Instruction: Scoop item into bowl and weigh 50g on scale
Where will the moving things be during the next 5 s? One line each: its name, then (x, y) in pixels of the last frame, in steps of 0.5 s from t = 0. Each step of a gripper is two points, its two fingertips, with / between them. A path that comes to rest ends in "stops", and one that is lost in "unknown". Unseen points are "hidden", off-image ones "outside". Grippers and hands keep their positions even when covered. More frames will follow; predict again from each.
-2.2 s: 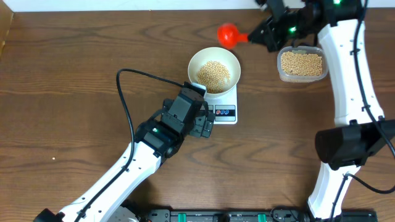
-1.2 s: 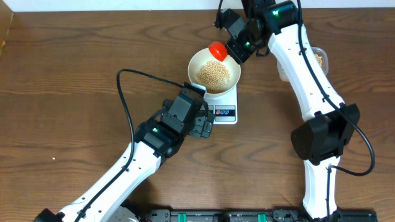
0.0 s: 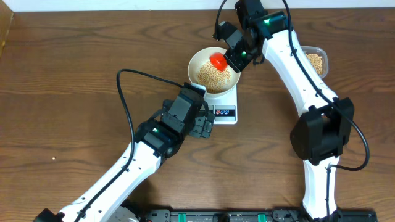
red measuring scoop: (223, 63) (216, 66) (213, 67) (219, 63) (225, 58) (238, 47) (233, 48) (285, 48) hidden (283, 26) (239, 46)
robot's right gripper: (229, 63)/(229, 63) (221, 66)/(221, 66) (216, 72)/(216, 72) (217, 72)/(217, 72) (236, 62)/(236, 62) (256, 46)/(256, 46) (245, 50)/(245, 50) (294, 50)/(294, 50) (319, 49)/(319, 49) (302, 36)/(302, 36) (242, 44)/(242, 44)

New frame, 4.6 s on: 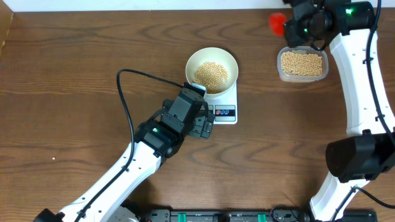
red measuring scoop: (283, 26) (228, 51) (222, 60) (222, 61) (215, 64) (208, 69) (216, 61) (253, 44) (307, 48) (320, 57) (316, 46)
robot's right gripper: (284, 30)/(284, 30) (234, 52)/(234, 52) (228, 62)/(228, 62) (229, 61)/(229, 61) (219, 67)/(219, 67) (210, 71)/(210, 71) (229, 62)/(229, 62) (268, 40)/(268, 40) (322, 49)/(322, 49) (323, 58)/(323, 58) (317, 46)/(317, 46)

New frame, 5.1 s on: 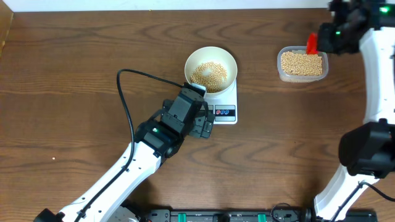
red measuring scoop: (315, 43) (316, 55) (316, 60) (316, 65) (317, 69) stops
robot's right gripper: (320, 45)/(320, 45) (322, 58)/(322, 58) (319, 67)/(329, 75) (342, 62)/(368, 76) (344, 88)/(384, 93) (328, 89)/(370, 86) (298, 123)/(334, 118) (298, 125)/(334, 122) stops

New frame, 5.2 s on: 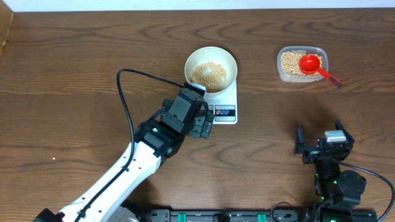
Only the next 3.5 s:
robot's left gripper: (180, 105)/(209, 116) (131, 93)/(163, 96) (109, 116)/(143, 119) (107, 124)/(141, 125) stops

